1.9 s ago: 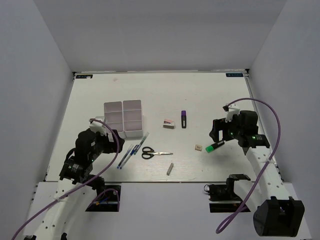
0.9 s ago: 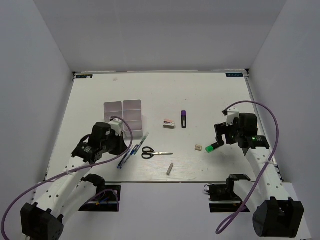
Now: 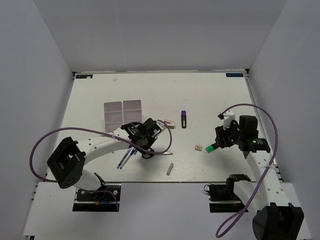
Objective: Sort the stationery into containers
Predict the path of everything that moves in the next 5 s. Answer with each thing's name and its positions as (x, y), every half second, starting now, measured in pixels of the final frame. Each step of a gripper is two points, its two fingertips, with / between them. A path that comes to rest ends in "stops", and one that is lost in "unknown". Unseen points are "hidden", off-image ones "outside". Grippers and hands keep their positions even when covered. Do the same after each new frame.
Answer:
black-handled scissors: (155, 153) (155, 153) (155, 153) (156, 150) (158, 142) (148, 114) hidden (105, 105) (102, 106) (100, 109) (104, 110)
robot's left gripper: (142, 148)/(145, 150) (144, 145)/(147, 148) (145, 145)/(147, 148) (145, 147)/(148, 150) (147, 149)/(147, 149) (134, 113)/(134, 113) (102, 107)/(102, 107) (97, 97)/(97, 97) (95, 96)/(95, 96) (92, 103)/(92, 103) (98, 104)/(98, 104)

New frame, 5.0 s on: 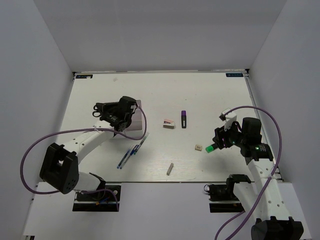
black-handled scissors: (103, 110) (107, 108) hidden hidden hidden (115, 109) stops
small pink stapler: (169, 124) (169, 124) (169, 124) (169, 124) (169, 124) (169, 124) (169, 124) (168, 123) (149, 111) hidden hidden
robot's left gripper: (97, 104)/(97, 104) (102, 101)/(102, 101) (102, 93)/(103, 102) (123, 91)/(125, 94) (130, 156)/(134, 158) (116, 164)/(129, 169) (112, 165)/(125, 169) (110, 163)/(121, 166) (107, 162)/(116, 163) (106, 165)/(115, 166) (106, 165)/(115, 166)
robot's right gripper: (213, 139)/(222, 133) (213, 139)/(222, 133) (212, 139)/(222, 133) (213, 140)/(219, 136) (193, 131)/(197, 124) (174, 128)/(178, 116) (170, 130)/(172, 121) (173, 129)/(173, 124) (150, 114)/(151, 108) (135, 105)/(135, 100) (134, 107)/(134, 102)

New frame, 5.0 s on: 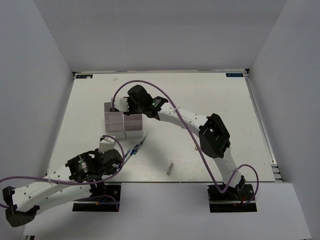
blue pen: (125, 157) (125, 157) hidden hidden (125, 157) (125, 157) (126, 156) (130, 150) (126, 127) (115, 106) (107, 107)
blue pen: (129, 157) (129, 157) (129, 157) (129, 157) (129, 157) (129, 157) (134, 159) stops
robot's left gripper: (106, 165)/(115, 166) (106, 165)/(115, 166) (111, 166)/(112, 166) (121, 159)/(127, 160) (125, 153)/(130, 154) (126, 151)/(129, 152) (127, 153)/(129, 153) (128, 154)/(129, 154) (128, 121)/(129, 121) (114, 100)/(115, 101) (107, 105)/(108, 105)
robot's right gripper: (134, 107)/(134, 102) (135, 108)/(135, 99) (136, 104)/(136, 103) (173, 118)/(174, 117) (188, 132)/(189, 131) (190, 132)/(191, 131) (192, 131)/(193, 130) (193, 131)/(195, 129) stops

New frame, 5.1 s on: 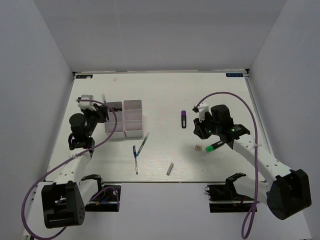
blue pen: (106, 108) (101, 105) (104, 107) (106, 109) (108, 115) (109, 118) hidden (109, 118) stops
green pen: (142, 144) (142, 144) (142, 144) (142, 144) (142, 144) (142, 144) (142, 144) (142, 144) (144, 145) (147, 146) (151, 151)
robot's left gripper: (106, 105)/(106, 105) (100, 103)/(100, 103) (104, 104)/(105, 104) (106, 107)/(106, 107) (107, 108)/(108, 108) (105, 110)/(110, 110) (131, 120)/(140, 124) (140, 147)/(145, 150) (141, 144)/(147, 148) (145, 146)/(146, 146) (151, 153)/(151, 154)

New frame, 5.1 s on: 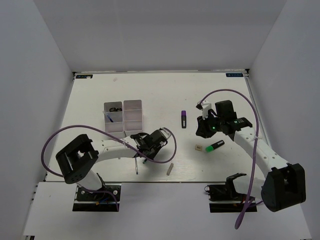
green pen: (152, 153) (155, 154) (153, 154) hidden hidden hidden hidden hidden (109, 119) stops
robot's left gripper: (150, 154)/(152, 156) (156, 153)/(157, 154) (153, 154)/(154, 154) (111, 115)/(112, 115) (102, 108)/(103, 107) (105, 108)/(105, 108) (104, 111)/(107, 109) (120, 125)/(130, 123) (132, 157)/(137, 157) (138, 156)/(138, 156) (143, 124)/(143, 124)

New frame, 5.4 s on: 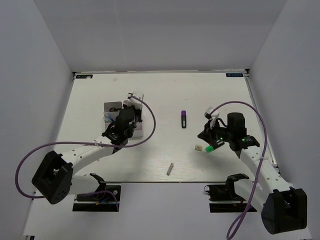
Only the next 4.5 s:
purple-capped highlighter: (183, 119) (183, 119) (183, 119) (183, 119) (183, 119) (183, 120) (178, 123) (161, 116) (138, 113) (129, 121)
robot's left gripper: (138, 105)/(138, 105) (136, 98)/(136, 98) (131, 100)/(139, 101) (136, 108)/(136, 108) (128, 149)/(140, 154) (120, 159)/(132, 163) (119, 149)/(131, 153) (112, 146)/(125, 149) (107, 140)/(120, 143) (105, 142)/(119, 144)
robot's right gripper: (198, 135)/(198, 135) (197, 134)/(197, 134) (195, 137)/(200, 132) (193, 123)/(197, 121) (180, 114)/(189, 111) (181, 119)/(188, 117) (180, 121)/(183, 120) (157, 112)/(159, 110) (132, 112)/(132, 109) (127, 121)/(127, 118)

